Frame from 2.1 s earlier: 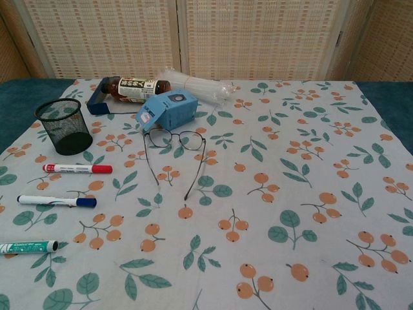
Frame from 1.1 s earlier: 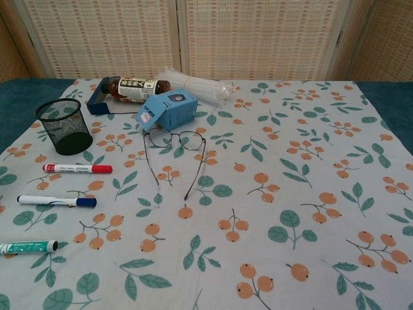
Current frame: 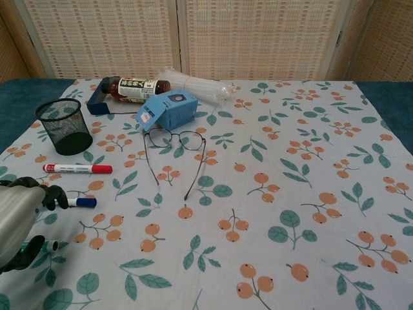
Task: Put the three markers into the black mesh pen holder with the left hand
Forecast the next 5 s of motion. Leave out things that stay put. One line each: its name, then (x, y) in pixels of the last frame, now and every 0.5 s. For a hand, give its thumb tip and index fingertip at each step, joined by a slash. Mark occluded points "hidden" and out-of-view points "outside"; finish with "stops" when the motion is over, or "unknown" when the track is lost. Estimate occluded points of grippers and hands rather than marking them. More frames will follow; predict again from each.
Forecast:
green marker with black cap: (14, 247) (14, 247) (14, 247) (14, 249) (14, 252) (5, 231) (1, 90) (25, 46) (63, 73) (67, 89) (68, 107)
left robot hand: (41, 238)/(65, 207) (37, 260)/(61, 227) (27, 256)/(50, 224) (20, 259)/(41, 231) (17, 259)/(32, 242) (5, 240)/(20, 220) outside (23, 45)/(35, 45) (59, 71)/(70, 70) (62, 85)/(74, 83) (58, 88)/(74, 79)

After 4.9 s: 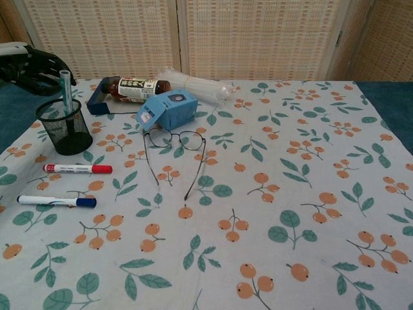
green marker with black cap: (68, 103) (68, 118) stops
white marker with blue cap: (57, 201) (57, 201) (57, 201) (57, 201) (57, 201) (57, 201) (57, 201) (58, 202) (56, 202) (46, 176) (37, 104)
left robot hand: (59, 88)/(74, 83) (45, 90)/(66, 67) (17, 121)/(43, 89) (65, 209)/(87, 176) (72, 207)/(94, 178) (70, 212)/(91, 181) (69, 212)/(89, 183) (68, 207)/(86, 185) (65, 206)/(80, 191) (52, 180)/(65, 168) (34, 103)/(47, 94)

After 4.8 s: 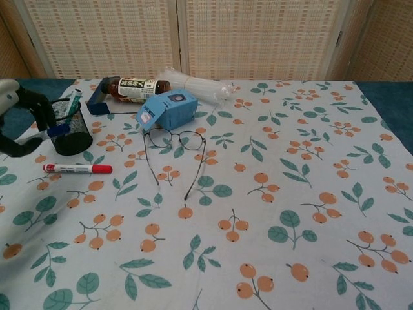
white marker with blue cap: (39, 138) (34, 54) (48, 67) (59, 78) (66, 103) (68, 118) stops
left robot hand: (39, 140)/(52, 127) (27, 46)/(39, 45) (43, 60)/(53, 58) (55, 71)/(63, 63) (59, 80)/(73, 61) (49, 79)/(69, 53) (53, 148)/(74, 117) (78, 167)/(97, 140) (94, 163)/(110, 141) (94, 172)/(109, 152) (89, 174)/(102, 158)

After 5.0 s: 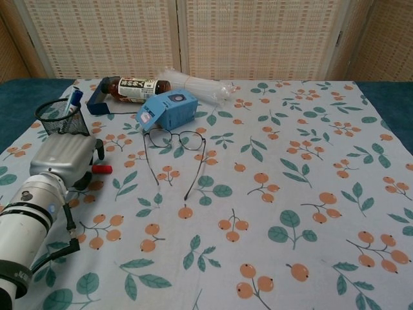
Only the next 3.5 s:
white marker with red cap: (77, 169) (72, 151) (66, 107) (63, 51) (61, 64) (69, 98) (75, 113) (75, 114)
left robot hand: (89, 174)/(102, 158) (83, 156)/(94, 140) (72, 110)/(83, 95) (60, 46)/(73, 45) (57, 58)/(67, 59) (59, 73)/(73, 59) (46, 88)/(73, 56) outside

